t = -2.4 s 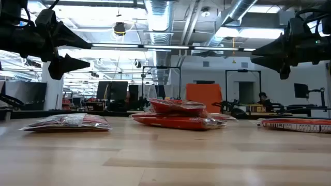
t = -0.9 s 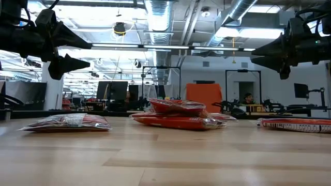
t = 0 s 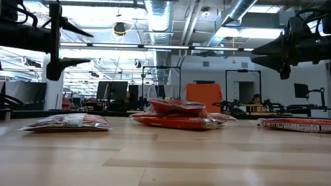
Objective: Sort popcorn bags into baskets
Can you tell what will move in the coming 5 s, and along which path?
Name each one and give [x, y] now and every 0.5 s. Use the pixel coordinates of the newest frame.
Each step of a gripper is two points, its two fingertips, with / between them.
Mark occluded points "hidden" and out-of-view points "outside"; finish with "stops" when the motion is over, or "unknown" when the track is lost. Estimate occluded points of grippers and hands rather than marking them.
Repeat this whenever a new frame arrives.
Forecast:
red popcorn bag: [299, 125] [299, 125] [299, 125] [299, 125] [299, 125] [299, 125] [295, 123] [259, 83] [196, 44] [114, 8] hidden
robot's left gripper: [91, 58]/[92, 36] [90, 31]/[88, 8] [96, 8]/outside [99, 16]/outside [98, 22]/outside [97, 26]/[101, 3] [96, 29]/[100, 7] [96, 29]/[100, 7] [95, 33]/[99, 11] [92, 39]/[97, 19] [86, 49]/[92, 31]
robot's right gripper: [250, 54]/[250, 63] [253, 29]/[251, 42] [273, 45]/[273, 52] [300, 92]/[293, 97] [289, 109]/[287, 108] [296, 132]/[293, 127] [289, 125]/[289, 125] [251, 81]/[251, 81] [197, 45]/[197, 45] outside outside

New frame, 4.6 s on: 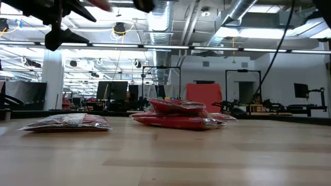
red popcorn bag: [67, 123] [67, 123] [67, 123] [67, 123] [67, 123] [67, 123] [72, 122] [79, 118] [78, 42] hidden hidden
robot's left gripper: [91, 41]/[96, 21] [86, 50]/[92, 32] [85, 50]/[91, 32] [85, 50]/[91, 32] [85, 51]/[91, 33] [83, 53]/[90, 36] [83, 54]/[89, 36] [82, 54]/[89, 37] [81, 55]/[89, 39] [81, 56]/[89, 41] [79, 58]/[88, 42]
robot's right gripper: outside outside outside [71, 38]/[89, 53] [85, 87]/[112, 97] [83, 112]/[112, 120] [90, 127]/[104, 130] [100, 114]/[101, 114] [97, 37]/[98, 37] outside outside

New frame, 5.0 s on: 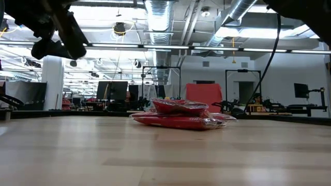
red popcorn bag: [179, 106] [179, 106] [179, 106] [179, 106] [179, 106] [179, 106] [179, 106] [167, 110] [152, 96] [141, 81] hidden
robot's right gripper: outside outside [94, 48]/[106, 58] [178, 52]/[185, 53] [184, 43]/[193, 43] [205, 64]/[223, 70] [191, 95]/[212, 104] [173, 110]/[194, 120] [179, 116]/[180, 116] [144, 59]/[144, 59] outside

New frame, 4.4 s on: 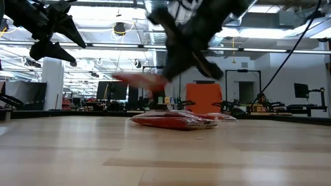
robot's left gripper: [77, 60]/[86, 46] [77, 60]/[86, 46] [77, 61]/[86, 46] [77, 61]/[86, 46] [74, 63]/[84, 49] [74, 64]/[83, 50] [74, 64]/[83, 50] [74, 63]/[83, 50] [73, 64]/[82, 51] [72, 65]/[82, 53] [71, 66]/[81, 54]
robot's right gripper: [157, 81]/[158, 81] outside outside outside outside outside [30, 24]/[50, 48] [177, 45]/[185, 45] [199, 96]/[203, 91] [203, 121]/[209, 114] [204, 118]/[205, 118]

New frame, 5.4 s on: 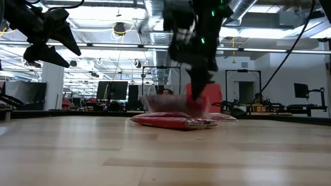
robot's left gripper: [71, 66]/[81, 54] [71, 66]/[81, 54] [71, 66]/[81, 54] [70, 67]/[80, 55] [69, 68]/[79, 56] [69, 67]/[79, 56] [69, 67]/[79, 56] [69, 67]/[79, 56] [68, 70]/[77, 59] [67, 74]/[76, 63] [67, 74]/[76, 63]
robot's right gripper: [193, 100]/[193, 99] [143, 24]/[143, 24] outside outside outside outside [35, 12]/[58, 42] [177, 48]/[185, 50] [169, 79]/[183, 82] [158, 120]/[173, 117] [169, 122]/[175, 120]

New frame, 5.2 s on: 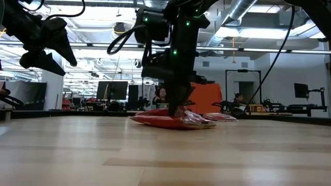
red popcorn bag: [161, 113] [127, 40] hidden hidden hidden hidden hidden hidden hidden hidden hidden
robot's right gripper: [172, 115]/[172, 115] [131, 25]/[131, 25] outside outside outside outside [100, 17]/[107, 29] [185, 60]/[192, 62] [187, 109]/[201, 110] [183, 127]/[195, 128] [180, 123]/[180, 123]

